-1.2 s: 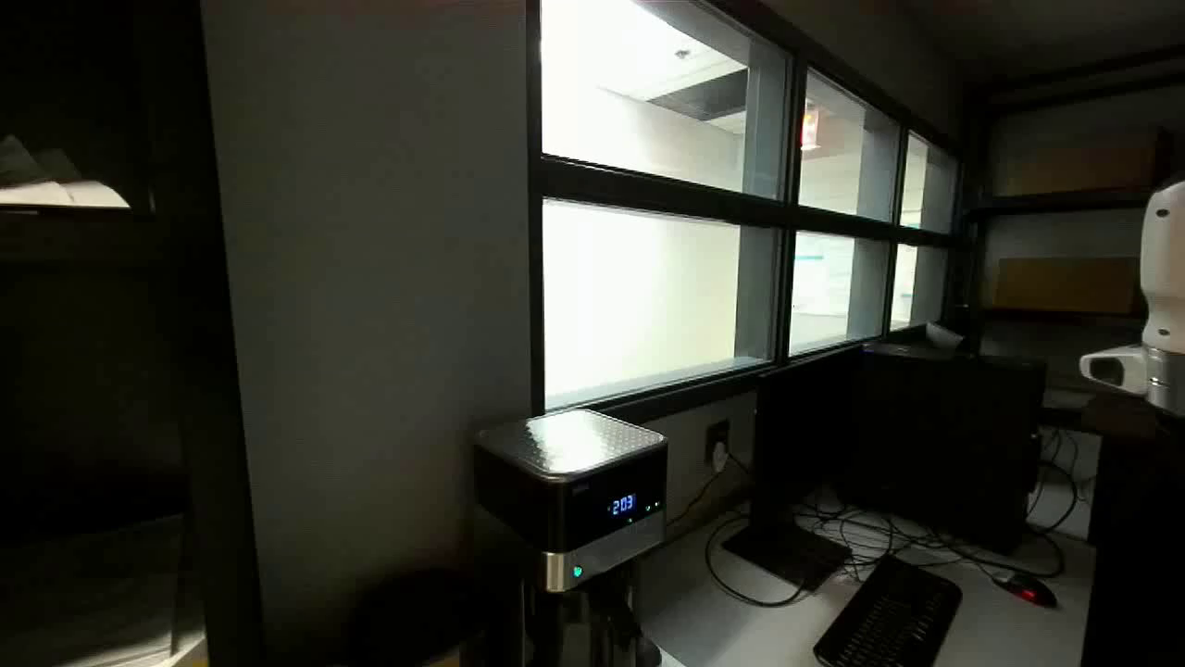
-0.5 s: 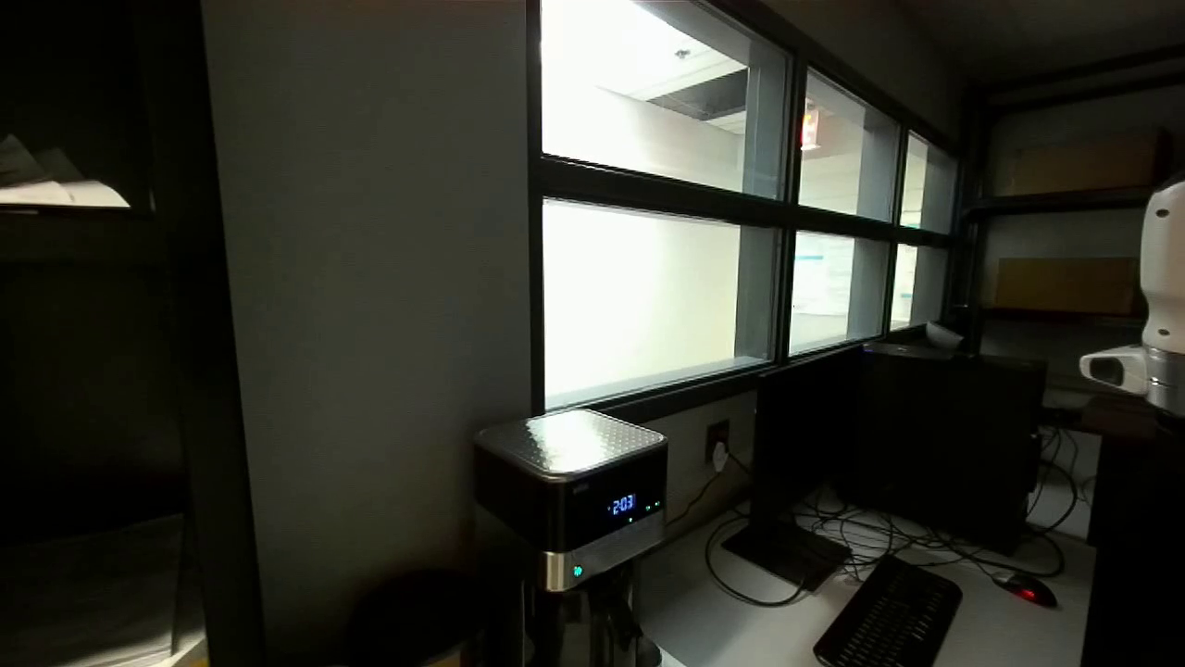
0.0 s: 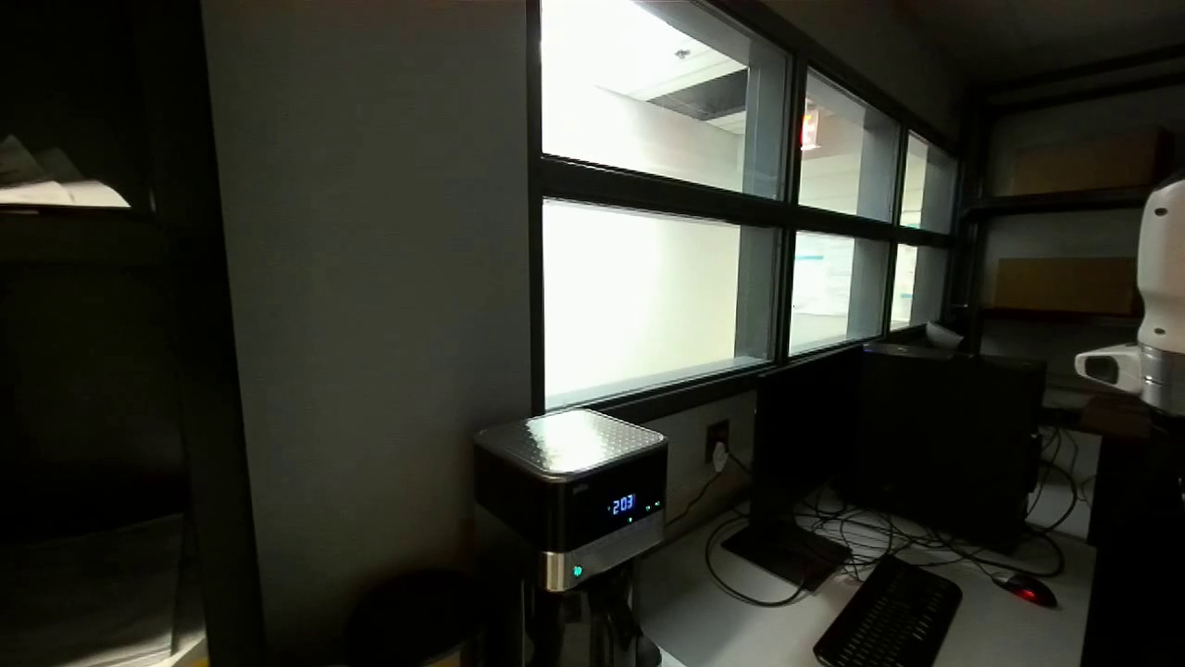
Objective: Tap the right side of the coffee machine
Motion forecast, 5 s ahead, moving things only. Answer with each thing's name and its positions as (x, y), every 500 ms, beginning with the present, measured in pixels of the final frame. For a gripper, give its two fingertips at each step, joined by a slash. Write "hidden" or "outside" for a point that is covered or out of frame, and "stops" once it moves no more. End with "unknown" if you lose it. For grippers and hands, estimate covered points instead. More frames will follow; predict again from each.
gripper: outside (1094, 529)/(1103, 591) (993, 519)/(1000, 562) (925, 524)/(926, 530) (855, 528)/(855, 529) (786, 523)/(786, 524) (731, 513)/(731, 514) (703, 522)/(703, 523) (687, 527)/(687, 528) (678, 520)/(678, 521) (671, 521)/(671, 521)

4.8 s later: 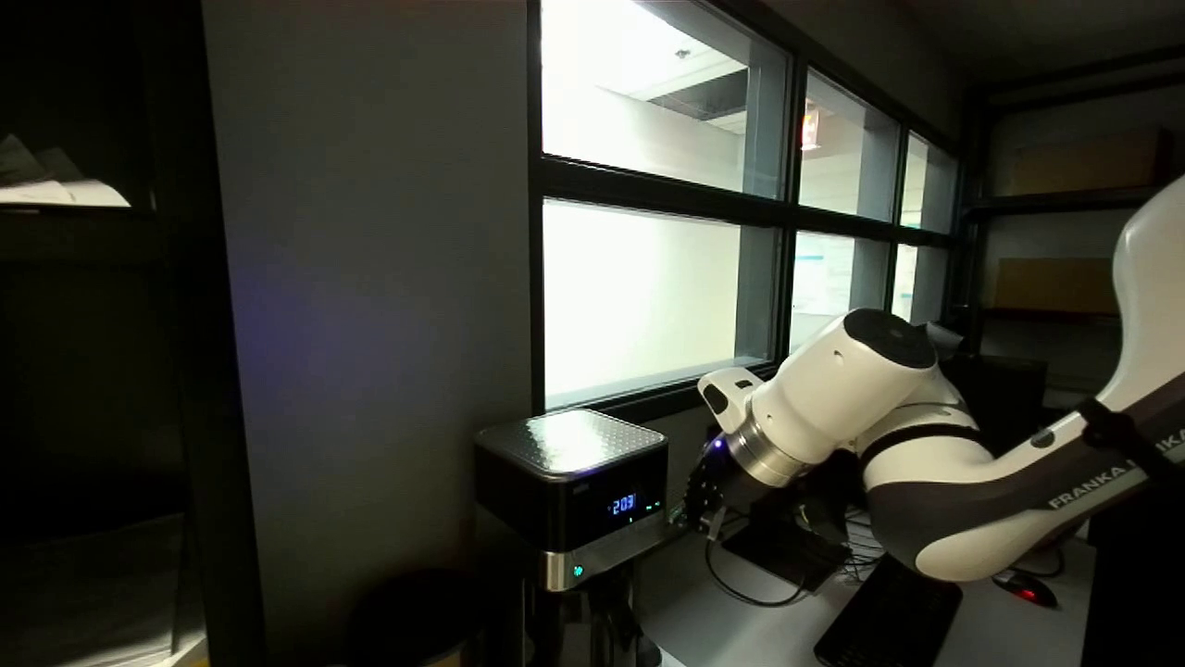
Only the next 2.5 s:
gripper: (674, 520)/(674, 521) (668, 521)/(667, 522) (663, 521)/(662, 522) (663, 521)/(662, 522) (657, 531)/(657, 532) (655, 555)/(655, 556)

